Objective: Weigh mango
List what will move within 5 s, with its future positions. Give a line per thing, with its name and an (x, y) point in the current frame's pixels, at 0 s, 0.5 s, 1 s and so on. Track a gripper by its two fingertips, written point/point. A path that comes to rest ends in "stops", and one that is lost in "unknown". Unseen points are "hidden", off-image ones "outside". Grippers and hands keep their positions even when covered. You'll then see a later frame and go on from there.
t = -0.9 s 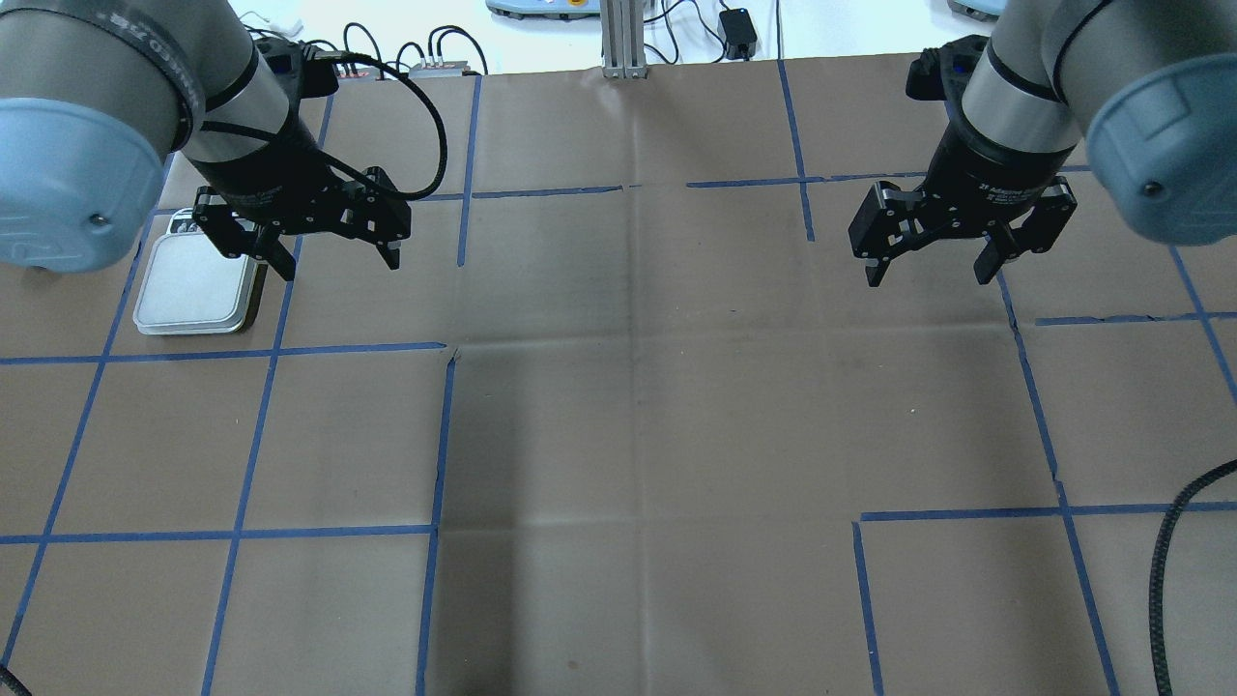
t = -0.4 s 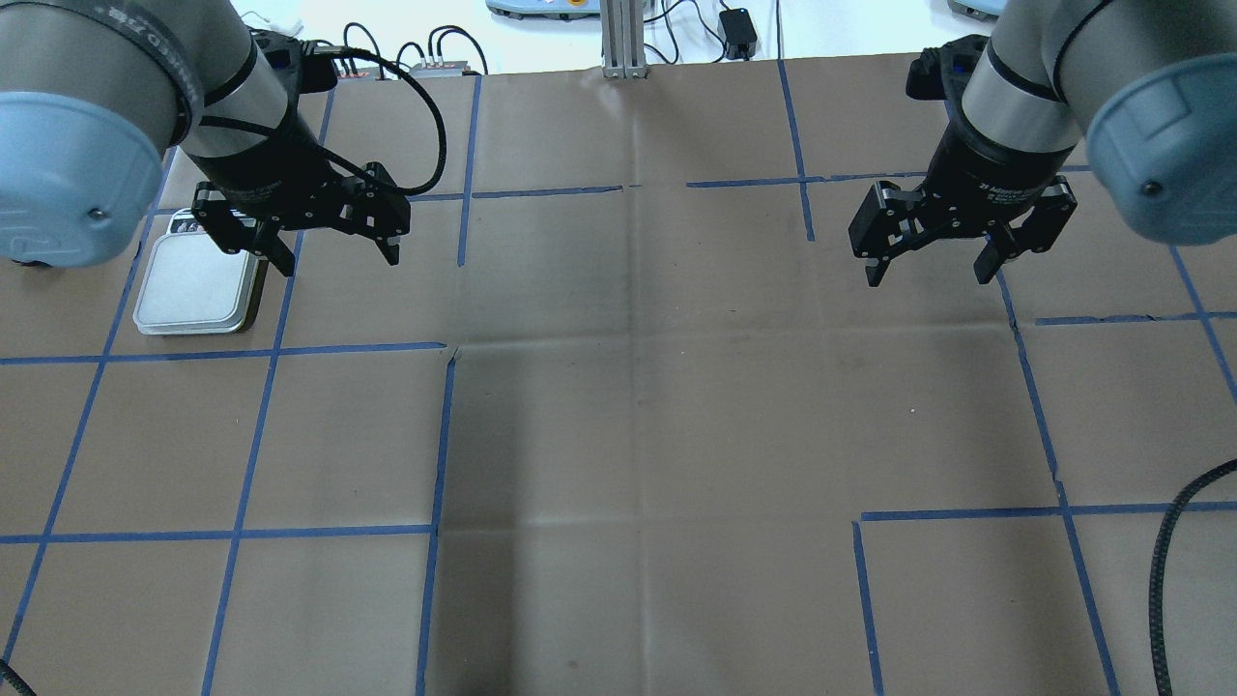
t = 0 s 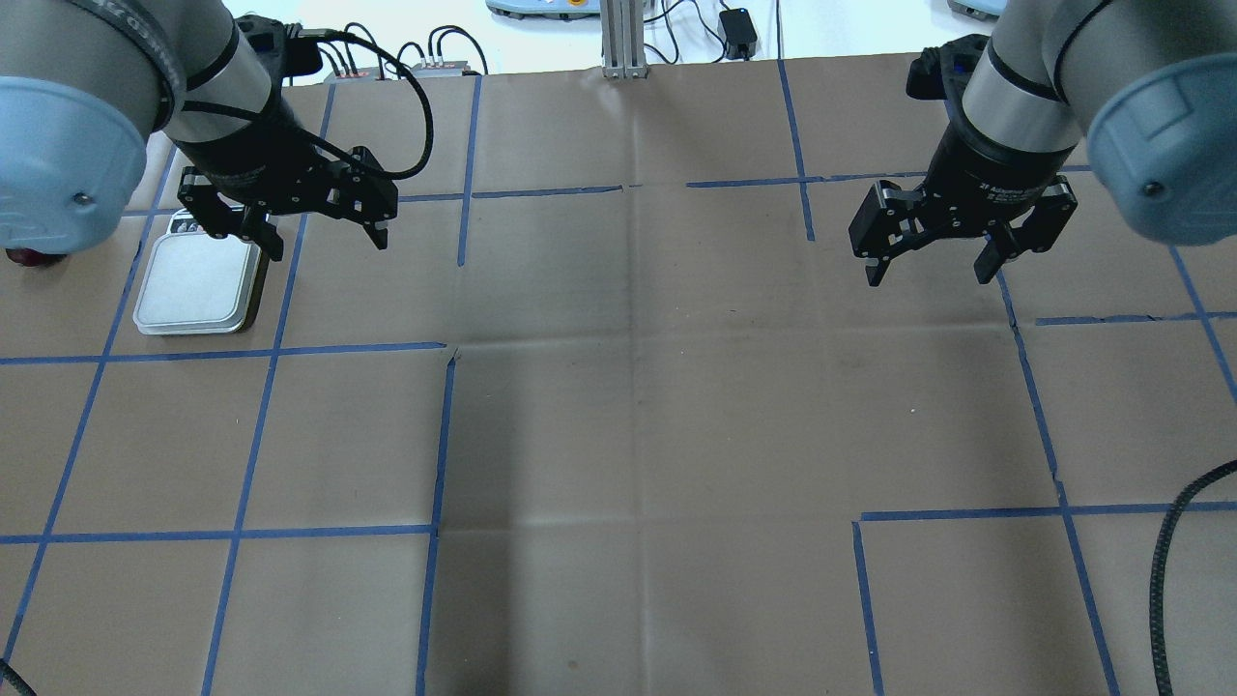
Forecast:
red and yellow mango: (43, 228) (43, 228) (43, 228) (43, 228) (43, 228) (43, 228) (37, 223) (65, 224) (118, 234) (171, 244) (188, 251)
robot's left gripper: (285, 253)/(380, 242) (165, 215)/(253, 204) outside/(69, 172) outside/(15, 164) outside/(35, 199) (22, 234)/(74, 229) (38, 238)/(77, 235) (25, 211)/(62, 207) (84, 196)/(124, 189) (175, 250)/(214, 244) (172, 260)/(219, 253)

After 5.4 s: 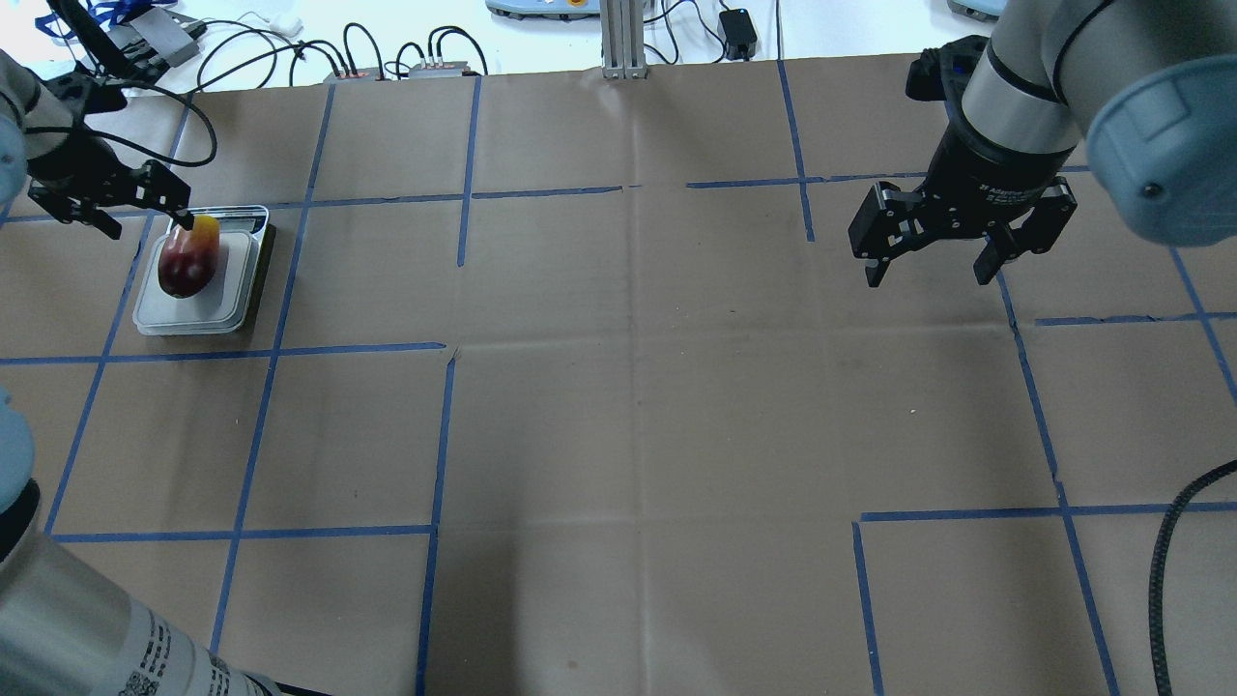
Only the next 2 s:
robot's left gripper: (122, 232)/(189, 223) (128, 215)/(211, 195) (274, 233)/(365, 212) (304, 254)/(396, 236) (304, 254)/(397, 239)

